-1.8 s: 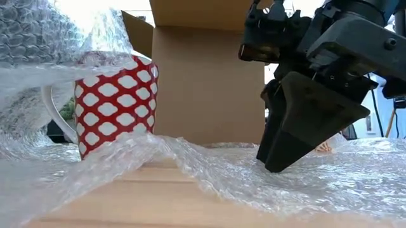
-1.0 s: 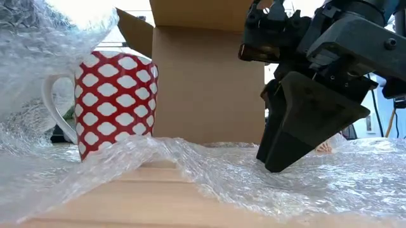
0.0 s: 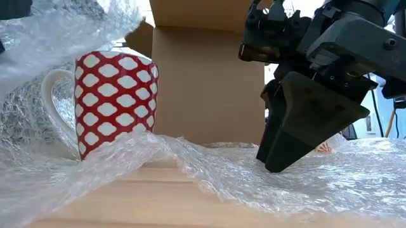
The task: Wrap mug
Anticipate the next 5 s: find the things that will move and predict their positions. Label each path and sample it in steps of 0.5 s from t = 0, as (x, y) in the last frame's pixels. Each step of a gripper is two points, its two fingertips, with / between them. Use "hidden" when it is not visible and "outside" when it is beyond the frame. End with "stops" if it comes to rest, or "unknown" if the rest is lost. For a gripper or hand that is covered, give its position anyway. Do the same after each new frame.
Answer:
red and white patterned mug: (113, 106) (113, 106) (113, 106) (113, 106) (113, 106) (113, 106) (116, 106) (125, 106) (124, 106) (122, 106) (120, 106)
bubble wrap sheet: (147, 143) (147, 143) (147, 141) (147, 139) (147, 139) (147, 139) (153, 139) (160, 137) (161, 136) (159, 132) (156, 127)
left gripper: (22, 60)/(16, 63) (21, 60)/(15, 63) (21, 60)/(15, 63) (21, 61)/(15, 64) (21, 61)/(15, 65) (24, 61)/(18, 65) (125, 15)/(119, 18) (155, 27)/(149, 31) (155, 30)/(149, 34) outside outside
right gripper: (274, 172)/(260, 160) (274, 172)/(260, 160) (266, 163)/(251, 156) (236, 110)/(225, 106) (188, 15)/(185, 11) outside outside outside (195, 32)/(191, 26) (202, 46)/(197, 39) (209, 59)/(203, 53)

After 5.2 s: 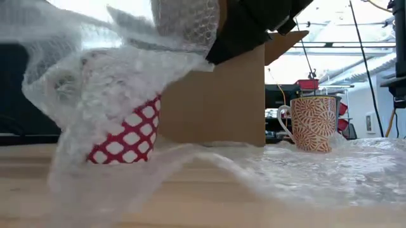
red and white patterned mug: (119, 106) (121, 106) (123, 105) (144, 109) (195, 118) (226, 125) stops
bubble wrap sheet: (155, 125) (158, 125) (160, 125) (168, 124) (184, 122) (193, 120) (192, 120) (192, 120) (192, 120) (183, 121) (164, 128)
left gripper: outside outside outside (95, 54)/(89, 59) (120, 55)/(113, 59) (135, 56)/(128, 60) (133, 59)/(127, 63) (134, 61)/(127, 64) (133, 60)/(127, 64) (126, 65)/(120, 68) outside
right gripper: (212, 65)/(206, 59) (211, 64)/(205, 59) (210, 64)/(204, 60) (209, 64)/(204, 60) (209, 63)/(204, 59) (209, 62)/(204, 58) (209, 62)/(203, 58) (209, 62)/(203, 58) (208, 61)/(203, 58) (182, 48)/(177, 43) (114, 28)/(110, 22)

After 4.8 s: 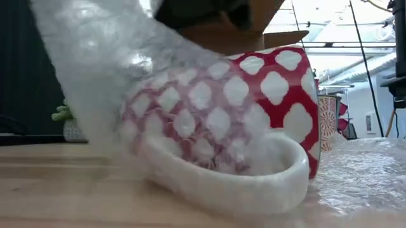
red and white patterned mug: (227, 125) (225, 123) (218, 124) (218, 125) (218, 125) (210, 125) (194, 124) (182, 100) (165, 75) (153, 84) (159, 88)
bubble wrap sheet: (174, 122) (149, 138) (136, 146) (152, 161) (158, 165) (164, 167) (168, 168) (171, 169) (174, 170) stops
right gripper: (146, 30)/(141, 24) (66, 25)/(64, 20) (43, 13)/(77, 44) outside (289, 47)/(290, 33) (265, 69)/(270, 47) (249, 78)/(254, 65) (228, 70)/(230, 62) (197, 61)/(197, 53) (182, 73)/(180, 67) (188, 73)/(184, 67)

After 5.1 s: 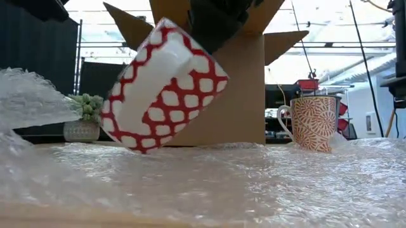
red and white patterned mug: (161, 89) (163, 93) (171, 101) (150, 102) (115, 102) (95, 102) stops
bubble wrap sheet: (174, 170) (174, 170) (174, 170) (175, 171) (179, 176) (181, 179) (181, 179) (181, 179) (181, 179) (182, 181) (180, 177)
right gripper: (190, 73)/(187, 67) (192, 79)/(188, 72) (197, 84)/(192, 77) (173, 82)/(166, 75) (131, 72)/(126, 65) (143, 63)/(138, 55) (235, 53)/(230, 48) (269, 52)/(263, 47) (264, 55)/(257, 50) (262, 60)/(256, 55) (256, 57)/(250, 52)

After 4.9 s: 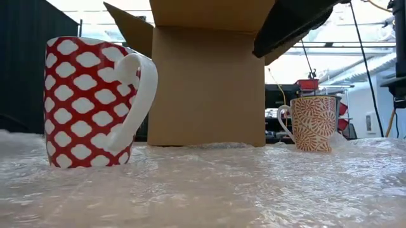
bubble wrap sheet: (184, 181) (166, 163) (165, 156) (166, 156) (165, 156) (163, 154) (163, 154) (165, 155) stops
left gripper: outside outside outside (137, 32)/(131, 36) (119, 36)/(113, 40) (71, 39)/(64, 44) (41, 41)/(35, 46) outside outside outside outside
right gripper: (258, 58)/(252, 53) (247, 55)/(242, 49) (235, 37)/(230, 32) (182, 26)/(178, 19) (134, 47)/(130, 38) (143, 36)/(139, 28) (137, 32)/(133, 24) (112, 37)/(109, 29) (120, 50)/(116, 41) (123, 54)/(119, 46) (130, 48)/(126, 40)

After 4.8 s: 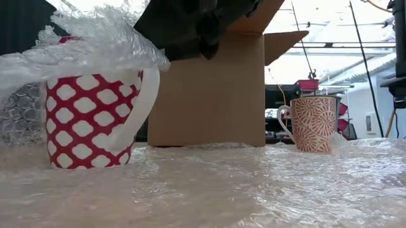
red and white patterned mug: (96, 103) (98, 103) (101, 104) (103, 104) (103, 104) (103, 104) (103, 104) (106, 105) (105, 105) (103, 105) (101, 105)
bubble wrap sheet: (167, 156) (164, 153) (160, 150) (157, 148) (157, 148) (157, 148) (157, 148) (156, 146) (158, 141) (156, 142) (154, 144)
left gripper: outside outside outside (89, 68)/(81, 73) outside outside outside (88, 78)/(80, 84) (91, 79)/(83, 85) (126, 36)/(115, 40) (121, 40)/(101, 36)
right gripper: (123, 54)/(119, 46) (141, 39)/(136, 31) (159, 25)/(154, 17) (131, 24)/(126, 14) (114, 49)/(109, 38) (114, 54)/(109, 43) stops

